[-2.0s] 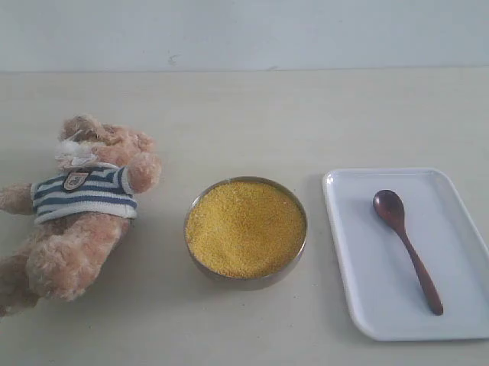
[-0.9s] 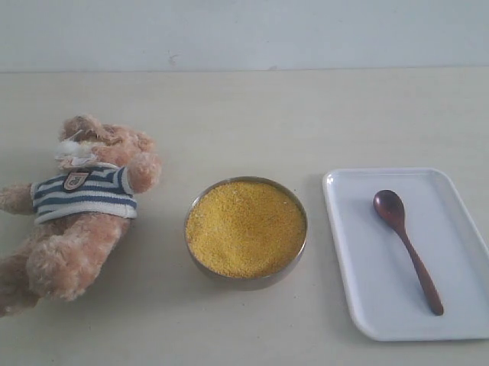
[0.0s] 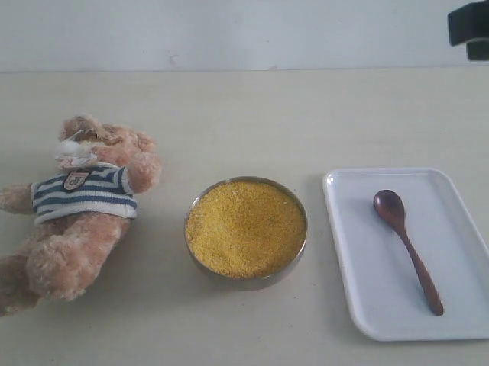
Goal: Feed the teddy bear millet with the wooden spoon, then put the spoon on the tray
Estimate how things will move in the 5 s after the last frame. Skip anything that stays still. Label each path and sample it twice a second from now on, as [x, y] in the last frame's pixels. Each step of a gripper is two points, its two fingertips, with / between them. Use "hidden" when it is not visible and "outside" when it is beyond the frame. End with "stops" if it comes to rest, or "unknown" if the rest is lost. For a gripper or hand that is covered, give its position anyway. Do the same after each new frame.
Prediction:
teddy bear in striped sweater: [78, 210] [78, 210] [90, 206] [91, 207] [92, 209] [89, 198] [87, 192] stops
dark wooden spoon: [407, 246] [407, 246] [407, 246] [407, 246] [407, 246] [407, 246] [407, 246] [408, 232] [411, 191] [367, 181] hidden
robot's left gripper: outside [20, 217]/[94, 196] [56, 214]/[126, 200] [63, 212]/[133, 200] [88, 240]/[126, 237] [74, 207]/[113, 211] stops
robot's right gripper: [472, 49]/[472, 49] [423, 103]/outside [422, 108]/outside [422, 106]/outside [419, 106]/outside [395, 231]/[442, 220] [389, 256]/[432, 246] [398, 272]/[425, 264] [416, 237]/[423, 234] [385, 190]/[386, 180] [302, 190]/[299, 182]

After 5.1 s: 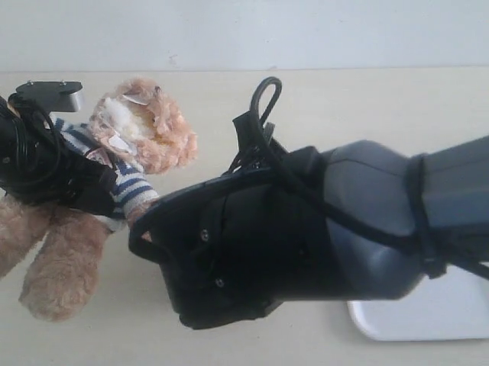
dark wooden spoon: hidden hidden hidden hidden hidden hidden [296, 242] [285, 242] [270, 219] [253, 200] [227, 191]
robot's right gripper: [301, 192]/[297, 184] [315, 171]/[312, 163] [321, 184]/[318, 176] [313, 204]/[309, 196] [310, 236]/[306, 227] [328, 258]/[326, 249] [311, 243]/[310, 234] [324, 273]/[326, 265] [274, 227]/[277, 219] [266, 222]/[271, 217] [233, 201]/[238, 197]

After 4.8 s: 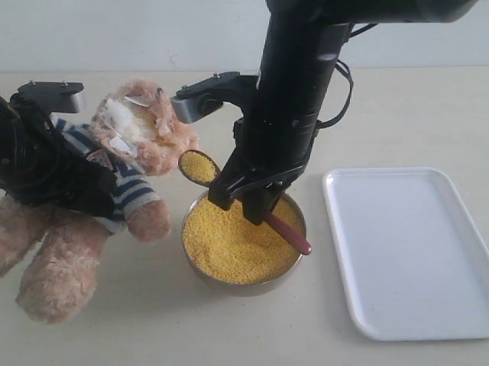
teddy bear in striped sweater: [87, 196] [98, 201] stops
dark wooden spoon: [241, 198] [206, 180] [181, 163] [173, 158] [172, 158] [158, 148] [145, 139] [145, 149] [143, 147] [137, 132] [136, 127]
robot's left gripper: [76, 209]/[114, 214] [92, 220]/[128, 225] [101, 219]/[136, 223] [101, 219]/[136, 223] [101, 219]/[136, 224] [101, 221]/[136, 225] [101, 221]/[136, 225] [102, 218]/[136, 223] stops
robot's right gripper: [249, 221]/[254, 216] [212, 186]/[218, 182] [191, 201]/[197, 198] [180, 187]/[187, 184] [177, 183]/[183, 180] [156, 156]/[163, 157] [136, 156]/[143, 158] [137, 171]/[144, 173] [132, 166]/[139, 168] [127, 147]/[133, 151] [125, 145]/[131, 149]

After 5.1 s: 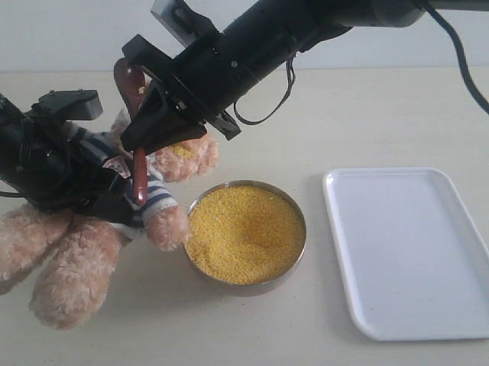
teddy bear in striped sweater: [100, 201] [93, 194] [94, 189] [89, 179] [84, 184] [83, 185] [82, 185] [82, 185] [81, 190] [78, 187] [80, 197]
dark wooden spoon: [136, 127] [127, 119] [194, 102] [287, 84] [346, 137] [406, 203] [412, 228] [394, 237] [390, 239] stops
robot's left gripper: [99, 216]/[133, 221] [91, 211]/[126, 215] [92, 207]/[126, 210] [86, 201]/[122, 202] [78, 207]/[113, 199] [82, 214]/[116, 206] [80, 212]/[115, 205] [79, 213]/[114, 206] [80, 219]/[114, 212] [73, 215]/[109, 208] [67, 227]/[118, 215]
robot's right gripper: [125, 145]/[131, 149] [116, 137]/[123, 141] [192, 129]/[198, 129] [289, 112]/[296, 110] [342, 164]/[349, 161] [411, 222]/[418, 220] [410, 249]/[417, 248] [387, 255]/[424, 251] [392, 189]/[441, 187] [400, 196]/[451, 194] [403, 217]/[453, 215]

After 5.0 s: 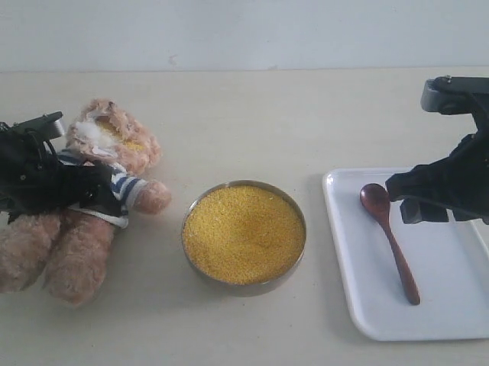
robot's left gripper: [67, 227]/[118, 215] [54, 201]/[115, 188] [29, 157]/[61, 153] outside outside stops
robot's right gripper: [403, 217]/[453, 215] [401, 213]/[451, 212] [401, 212]/[450, 210] [396, 207]/[445, 206] [412, 186]/[412, 186] [481, 122]/[481, 122] outside stops

